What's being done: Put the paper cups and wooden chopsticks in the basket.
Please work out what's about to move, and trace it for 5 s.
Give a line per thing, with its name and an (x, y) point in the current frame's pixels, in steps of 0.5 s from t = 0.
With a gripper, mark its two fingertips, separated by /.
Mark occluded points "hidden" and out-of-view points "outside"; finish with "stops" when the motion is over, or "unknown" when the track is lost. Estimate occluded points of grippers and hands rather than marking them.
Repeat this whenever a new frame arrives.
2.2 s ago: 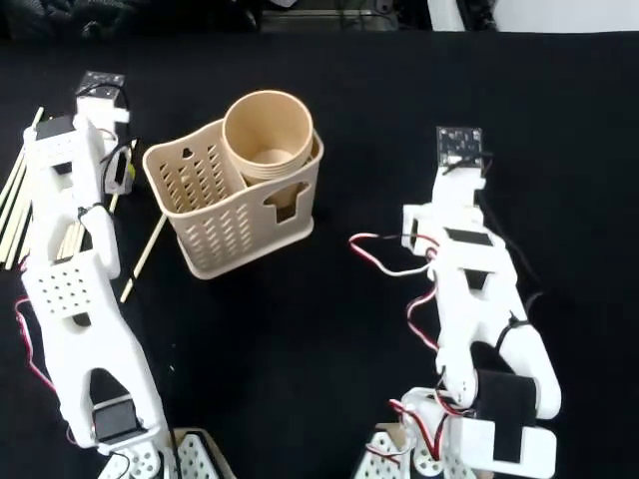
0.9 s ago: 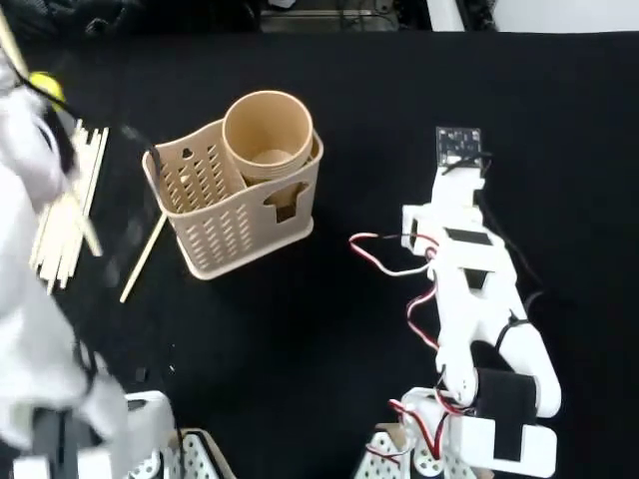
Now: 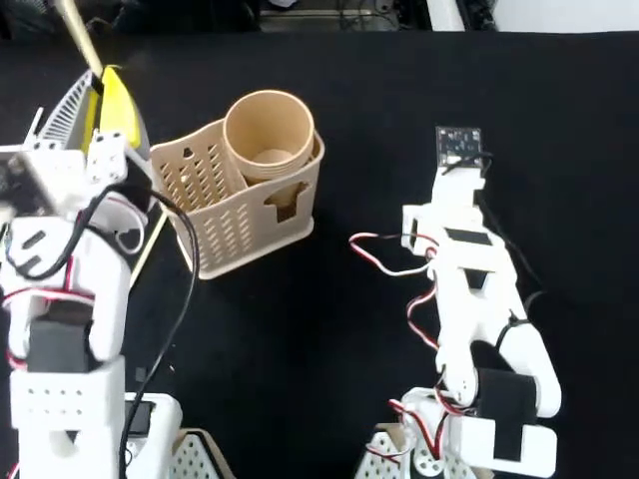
beige plastic basket: (235, 195) (235, 195) (235, 195) (235, 195) (237, 193) (241, 190) (246, 188) stops
stack of paper cups: (269, 148) (269, 148) (269, 148) (269, 148) (272, 146) (278, 144) stops
wooden chopstick: (112, 103) (135, 114) (193, 155) (217, 172) (219, 170) (223, 167) (228, 165) stops
wooden chopstick: (154, 237) (154, 237) (154, 237) (154, 237) (153, 234) (153, 231) (152, 228) (137, 225) (122, 223) (75, 188) (51, 166)
left gripper: (94, 72)/(107, 68) (126, 108)/(139, 103) (66, 139)/(95, 134) (57, 198)/(104, 193) (83, 219)/(132, 215) (95, 222)/(139, 218) (108, 226)/(146, 222) (112, 222)/(138, 219) (116, 218)/(130, 216) (72, 189)/(84, 187) (47, 168)/(59, 163)

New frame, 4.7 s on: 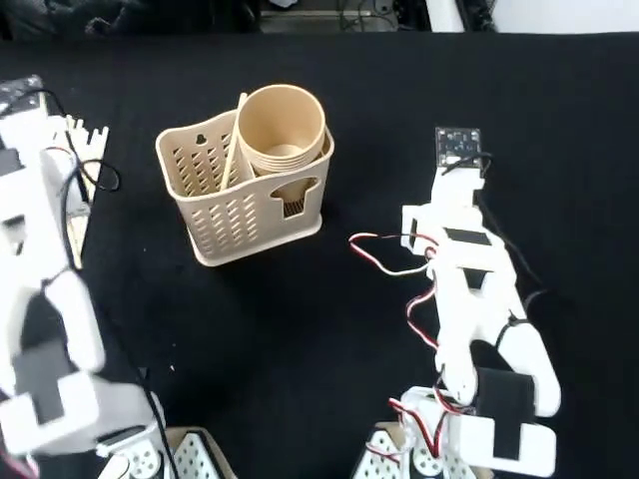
wooden chopstick: (57, 175) (47, 160) (122, 97) (165, 125) (187, 202) (186, 171) stops
wooden chopstick: (81, 208) (81, 208) (81, 208) (81, 208) (81, 208) (81, 208) (79, 207) (72, 205) (64, 200) (52, 175) (56, 150)
wooden chopstick: (70, 205) (70, 205) (70, 205) (70, 205) (70, 205) (70, 205) (69, 205) (65, 204) (59, 197) (47, 172) (52, 148)
wooden chopstick: (90, 202) (90, 202) (90, 202) (90, 202) (90, 202) (90, 202) (88, 202) (80, 203) (73, 205) (55, 198) hidden
wooden chopstick: (76, 212) (76, 212) (76, 212) (76, 212) (76, 212) (76, 212) (74, 211) (68, 211) (64, 210) (57, 206) hidden
wooden chopstick: (67, 222) (67, 222) (67, 222) (67, 222) (67, 222) (67, 222) (66, 221) (61, 219) (58, 217) (53, 215) hidden
left gripper: (54, 178)/(66, 176) (42, 162)/(55, 155) (136, 114)/(151, 109) (175, 149)/(196, 146) (88, 153)/(134, 138) (30, 185)/(72, 180) (49, 201)/(86, 197) (62, 197)/(84, 194) (59, 191)/(75, 190) (45, 172)/(60, 170) (48, 150)/(63, 146)

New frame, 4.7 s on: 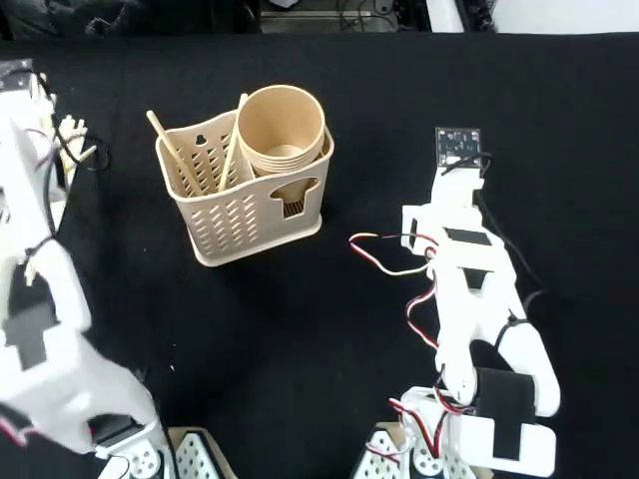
wooden chopstick: (48, 165) (62, 140) (76, 115) (103, 98) (167, 117) (188, 152) (192, 175) stops
wooden chopstick: (43, 162) (58, 138) (72, 115) (100, 98) (165, 120) (210, 147) (236, 160) stops
wooden chopstick: (48, 195) hidden hidden hidden hidden hidden (110, 244) (110, 244) (105, 245) (89, 218) (81, 218)
wooden chopstick: (55, 205) hidden hidden hidden hidden (93, 224) (93, 224) (93, 224) (93, 224) (83, 215) (77, 220)
wooden chopstick: (51, 214) hidden hidden hidden hidden (82, 232) (82, 232) (82, 232) (82, 232) (77, 228) (76, 228)
left gripper: (40, 165)/(54, 163) (54, 140)/(69, 136) (68, 115)/(85, 108) (96, 98)/(113, 90) (161, 120)/(186, 115) (126, 155)/(166, 144) (73, 202)/(120, 191) (74, 258)/(120, 255) (71, 243)/(107, 240) (71, 230)/(93, 229) (72, 228)/(86, 228)
right gripper: (431, 218)/(443, 218) (431, 218)/(443, 218) (431, 218)/(443, 218) (431, 218)/(443, 218) (438, 213)/(450, 213) (438, 217)/(450, 217) (429, 243)/(440, 243) (422, 306)/(434, 306) (421, 324)/(433, 324) stops

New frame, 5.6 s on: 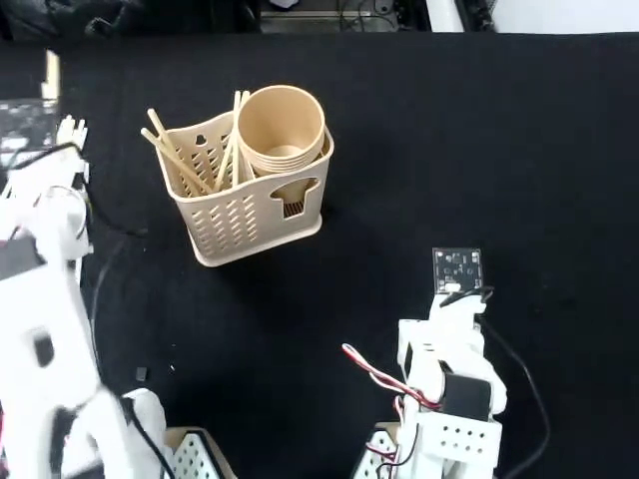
wooden chopstick: (54, 160) (80, 120) (145, 107) (184, 115) (206, 137) (229, 159) stops
wooden chopstick: (50, 170) (80, 126) (146, 113) (177, 124) (183, 151) (190, 178) stops
wooden chopstick: (80, 242) hidden (80, 242) (80, 242) (80, 242) (80, 242) (81, 237) (82, 232) (72, 228) (110, 169) (148, 111)
left gripper: (48, 178)/(61, 175) (75, 121)/(92, 114) (141, 108)/(157, 102) (145, 136)/(164, 131) (106, 192)/(134, 188) (68, 247)/(104, 244) (72, 237)/(102, 236) (76, 236)/(89, 236) (66, 232)/(79, 232) (106, 173)/(120, 171) (146, 114)/(161, 110)

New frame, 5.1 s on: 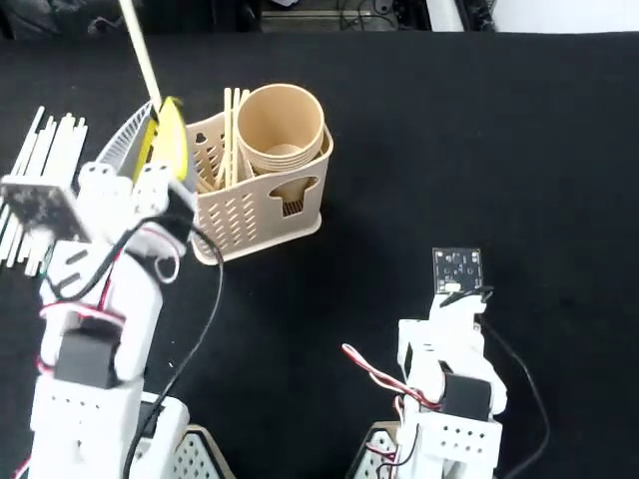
wooden chopstick: (156, 100) (162, 104) (168, 109) (213, 122) (224, 125) stops
wooden chopstick: (16, 203) (16, 203) (16, 203) (16, 203) (16, 203) (16, 203) (15, 202) (11, 197) (7, 194) stops
left gripper: (154, 102)/(169, 98) (160, 109)/(174, 106) (166, 117)/(180, 113) (167, 130)/(198, 125) (103, 160)/(143, 149) (47, 187)/(86, 177) (7, 208)/(41, 202) (3, 210)/(24, 212) (0, 211)/(12, 218) stops

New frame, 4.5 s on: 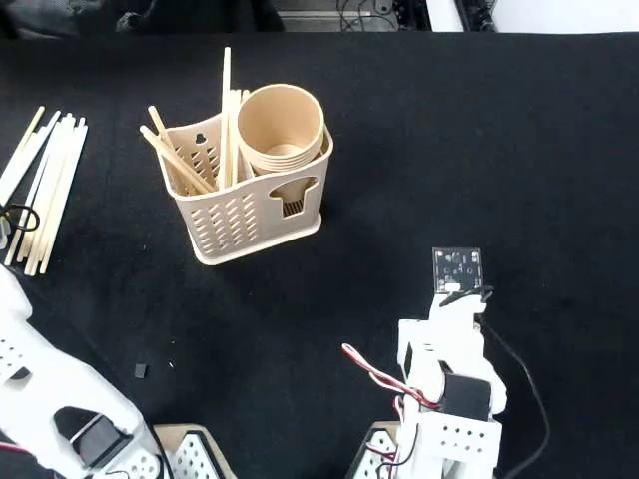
wooden chopstick: (9, 175) (9, 175) (6, 174) (10, 166) (27, 119) (60, 107) (96, 106) (133, 104) (163, 103) (172, 104) (181, 104)
wooden chopstick: (6, 193) (6, 193) (4, 194) (6, 208) hidden hidden hidden hidden (52, 193) stops
left gripper: (0, 210)/(8, 218) (0, 210)/(8, 218) (0, 204)/(4, 208) (4, 190)/(13, 191) (28, 158)/(41, 155) (66, 148)/(80, 142) (100, 139)/(115, 133) (135, 129)/(151, 125) (164, 121)/(180, 118) (171, 119)/(187, 116) (178, 117)/(194, 115)

